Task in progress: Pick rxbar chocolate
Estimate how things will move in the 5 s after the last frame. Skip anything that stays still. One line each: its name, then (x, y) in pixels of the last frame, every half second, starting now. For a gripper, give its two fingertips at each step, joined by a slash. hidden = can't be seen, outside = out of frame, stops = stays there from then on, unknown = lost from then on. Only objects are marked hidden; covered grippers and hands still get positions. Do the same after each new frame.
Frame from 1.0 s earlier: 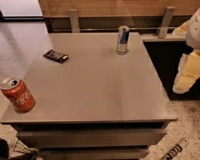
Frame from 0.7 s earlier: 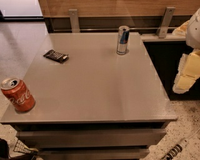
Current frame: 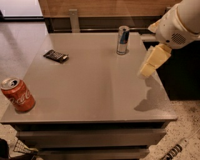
robot gripper: (141, 76)/(149, 28) (112, 70)/(129, 30) (89, 63)/(112, 29) (83, 51)/(110, 20) (82, 47)/(111, 16) (76, 46)/(103, 18) (64, 47)/(89, 21) (54, 53)/(77, 29) (47, 59)/(69, 38) (42, 65)/(65, 44) (41, 66)/(62, 47)

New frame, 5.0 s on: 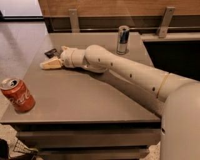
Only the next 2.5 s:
black chocolate RXBAR: (56, 56) (55, 56) (53, 56) (51, 56) (51, 52) (51, 48)
robot gripper: (41, 66)/(62, 47) (45, 60)/(58, 49) (46, 58)/(55, 51) (45, 57)/(52, 51) (45, 53)/(52, 46) (46, 49)/(52, 42)

